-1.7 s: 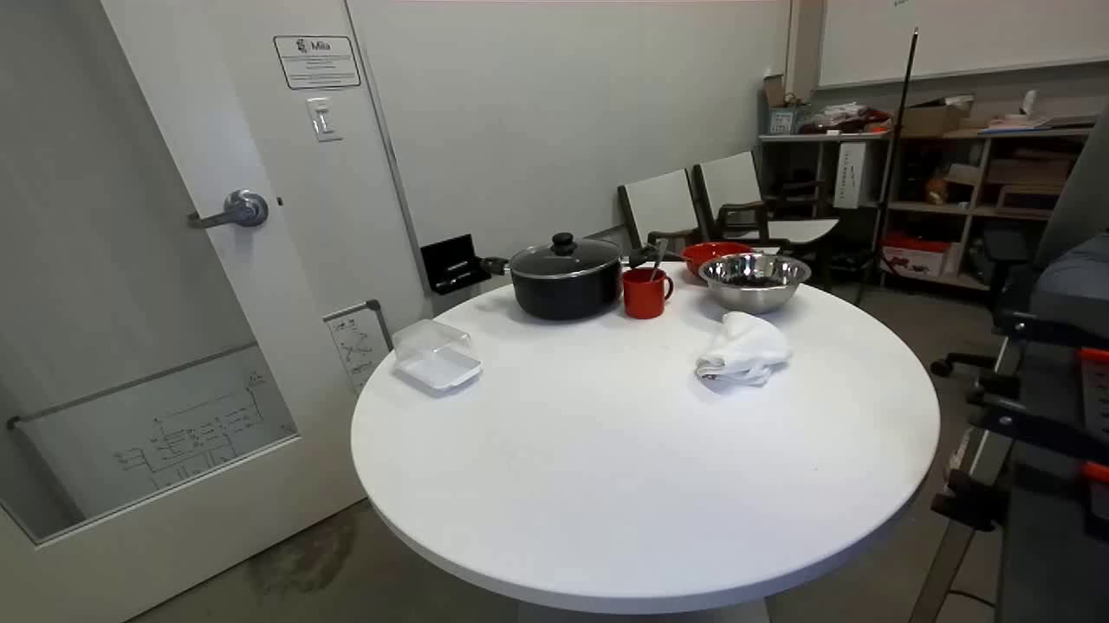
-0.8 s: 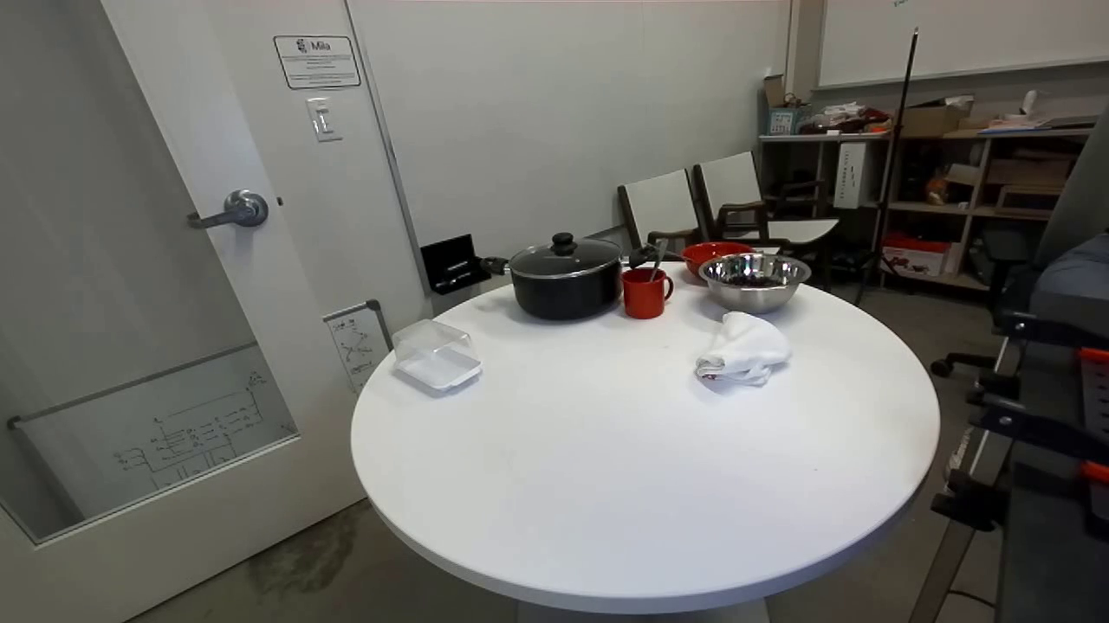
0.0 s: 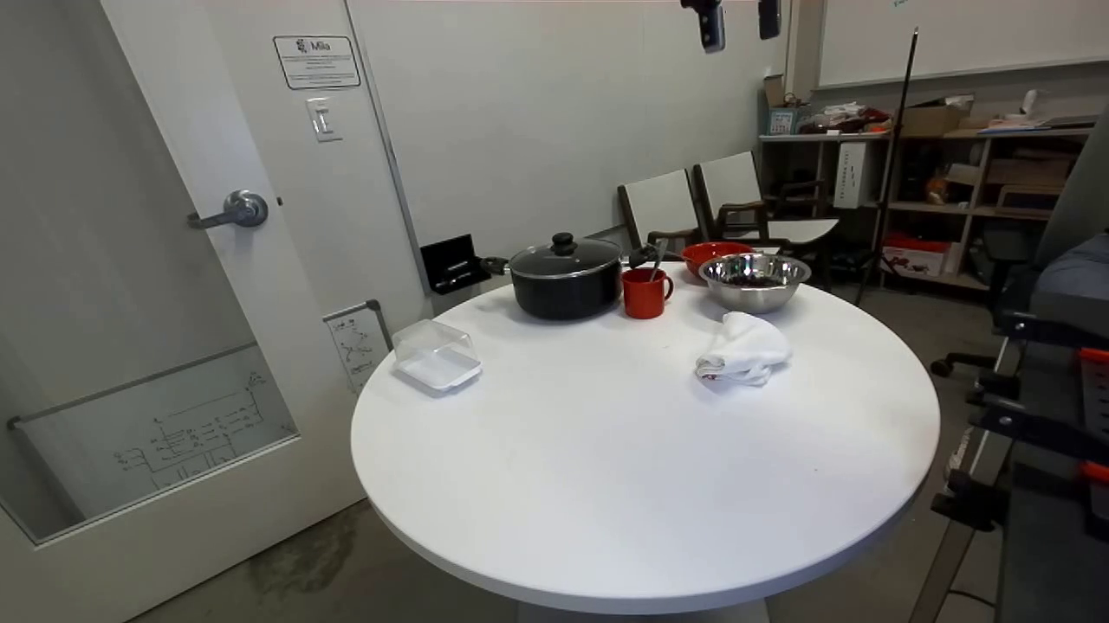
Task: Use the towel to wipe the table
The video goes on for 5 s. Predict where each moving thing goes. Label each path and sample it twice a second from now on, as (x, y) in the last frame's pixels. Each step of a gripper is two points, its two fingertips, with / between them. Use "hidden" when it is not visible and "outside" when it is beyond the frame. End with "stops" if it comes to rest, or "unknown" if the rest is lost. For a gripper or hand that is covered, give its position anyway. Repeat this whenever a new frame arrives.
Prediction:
gripper: (768, 38)/(717, 53) (774, 42)/(719, 68) (768, 80)/(697, 109) (775, 101)/(705, 123) (764, 113)/(690, 130) (752, 143)/(685, 148) (779, 160)/(715, 163) (785, 167)/(721, 172) (768, 192)/(712, 193) (778, 255)/(727, 243) (779, 280)/(732, 265)

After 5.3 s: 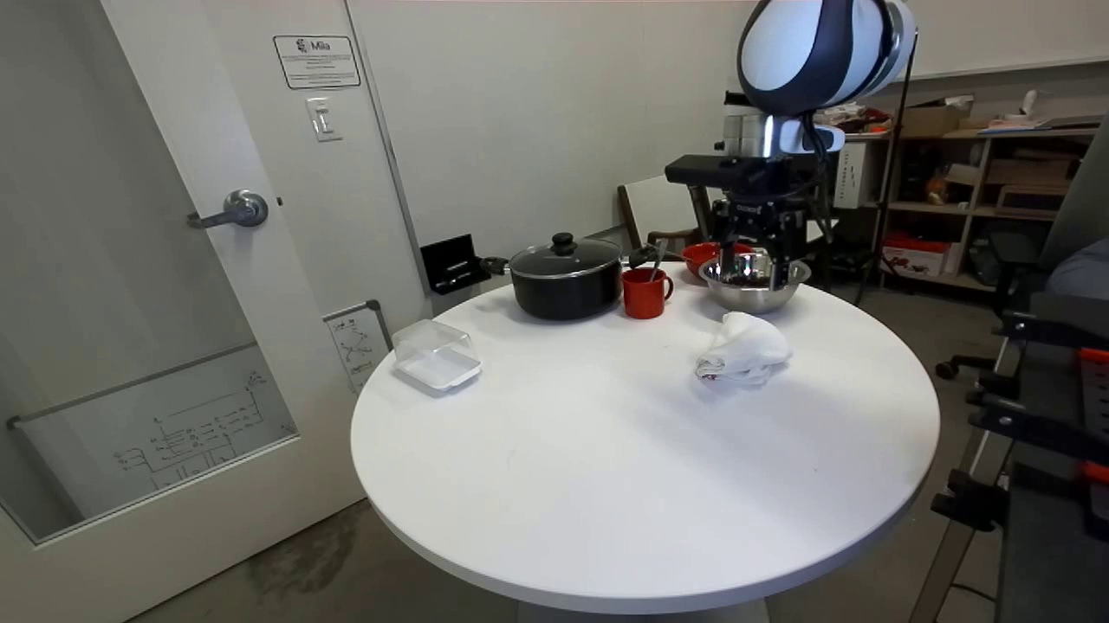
gripper: (774, 289)/(727, 272) (761, 307)/(716, 289) (768, 329)/(725, 313) (786, 340)/(742, 327) (787, 342)/(744, 329) (786, 341)/(743, 329) (780, 341)/(738, 324) (781, 345)/(739, 329) (783, 351)/(740, 335) (773, 357)/(753, 349) (763, 355)/(758, 353)

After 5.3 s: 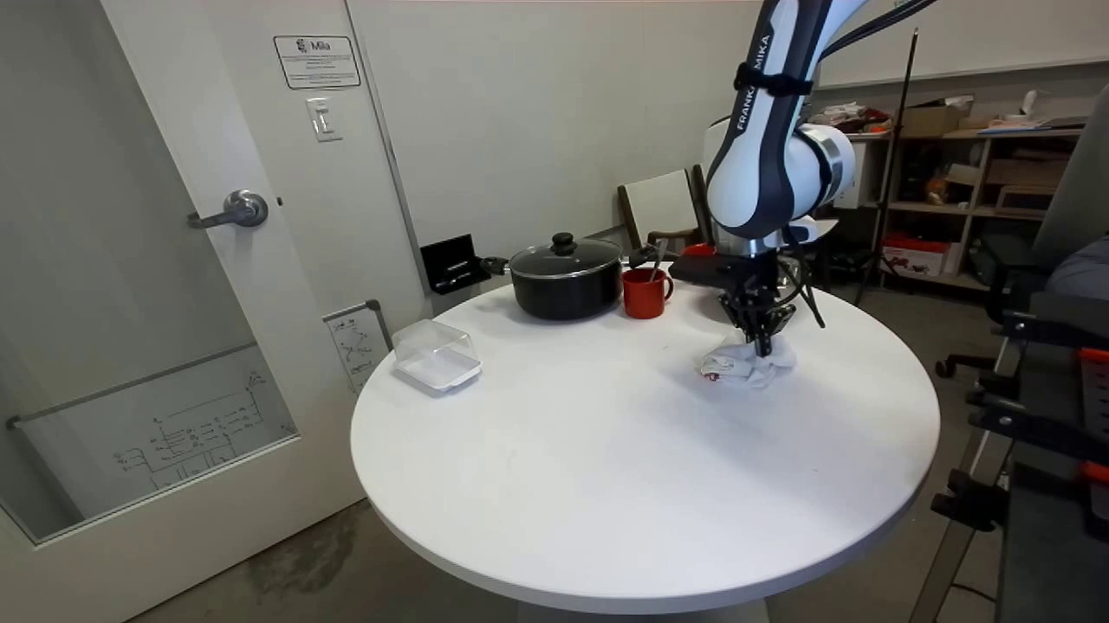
white towel: (747, 360) (728, 396) (720, 414) (738, 397) (782, 355) (759, 369) (713, 409) (692, 441) (644, 463) (593, 456) (638, 393)
gripper: (762, 356)/(757, 354) (739, 382)/(732, 381) (728, 424)/(720, 424) (748, 390)/(741, 389) (800, 345)/(793, 344) (771, 356)/(765, 355) (720, 405)/(712, 405) (709, 428)/(700, 428) (651, 449)/(642, 449) (602, 441)/(594, 439) (650, 369)/(643, 368)

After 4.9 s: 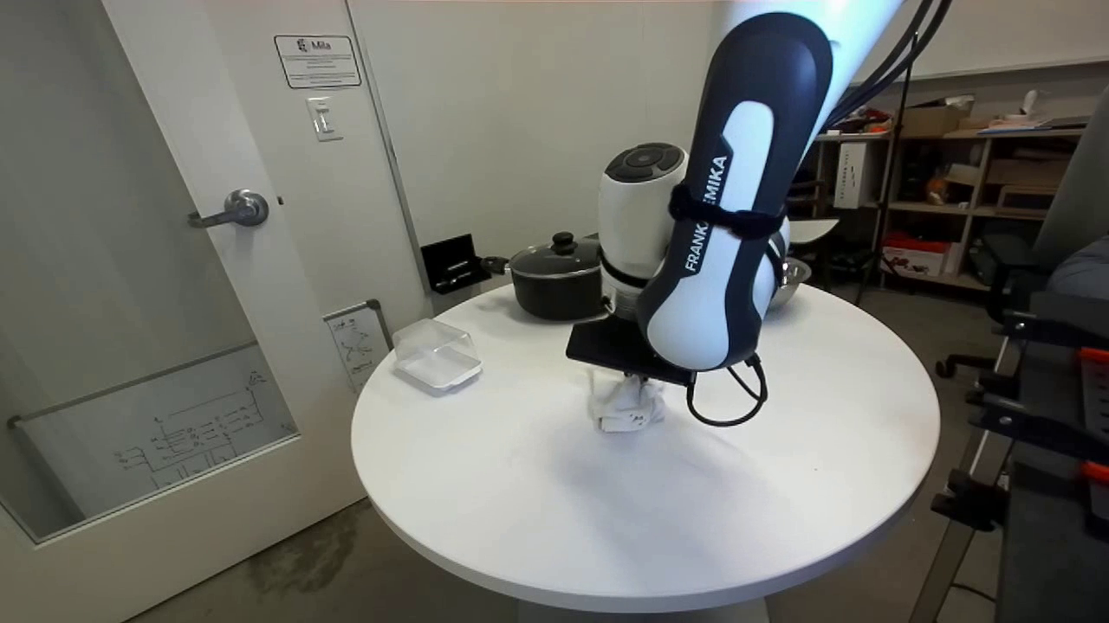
white towel: (626, 400) (715, 349) (717, 364) (713, 382) (693, 409) (668, 439) (672, 428) (686, 408) (748, 408) (720, 400) (667, 378)
gripper: (639, 379)/(632, 377) (729, 339)/(723, 337) (762, 334)/(756, 332) (732, 366)/(726, 366) (732, 423)/(723, 424) (694, 435)/(685, 435) (643, 409)/(636, 408) (696, 394)/(689, 394) (766, 383)/(759, 384) (733, 387)/(726, 387) (680, 371)/(673, 369)

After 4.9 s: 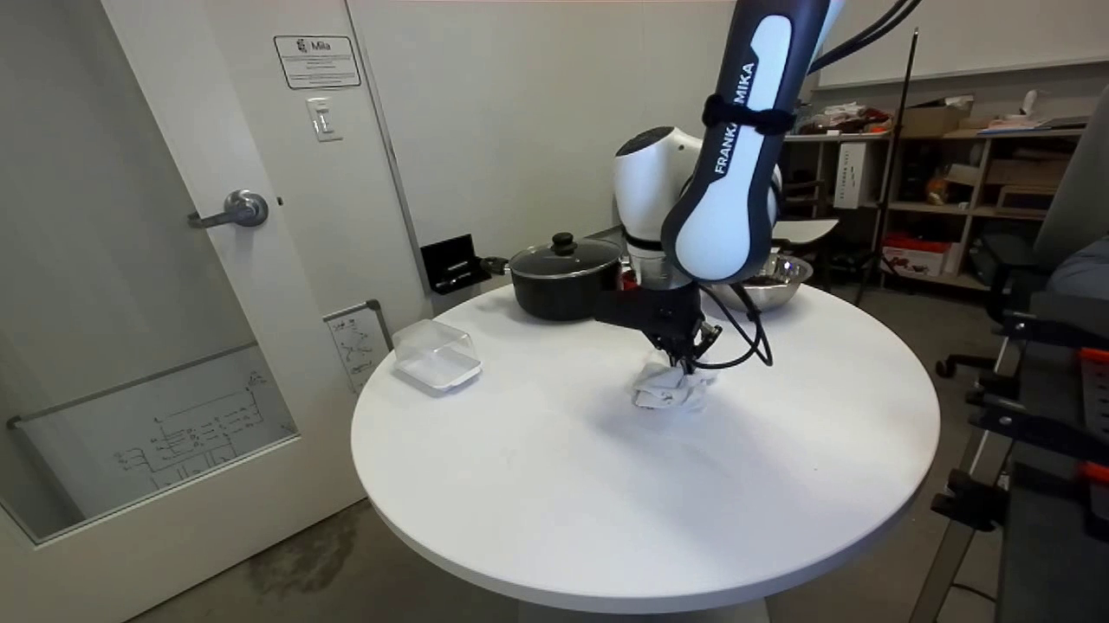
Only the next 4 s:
white towel: (672, 381) (685, 371) (715, 373) (745, 380) (719, 365) (679, 356) (692, 368) (729, 390) (737, 394)
gripper: (686, 373)/(680, 371) (684, 364)/(678, 361) (763, 364)/(757, 364) (795, 370)/(788, 370) (733, 358)/(727, 357) (686, 346)/(681, 343) (703, 364)/(697, 362) (745, 377)/(738, 376) (754, 374)/(739, 373)

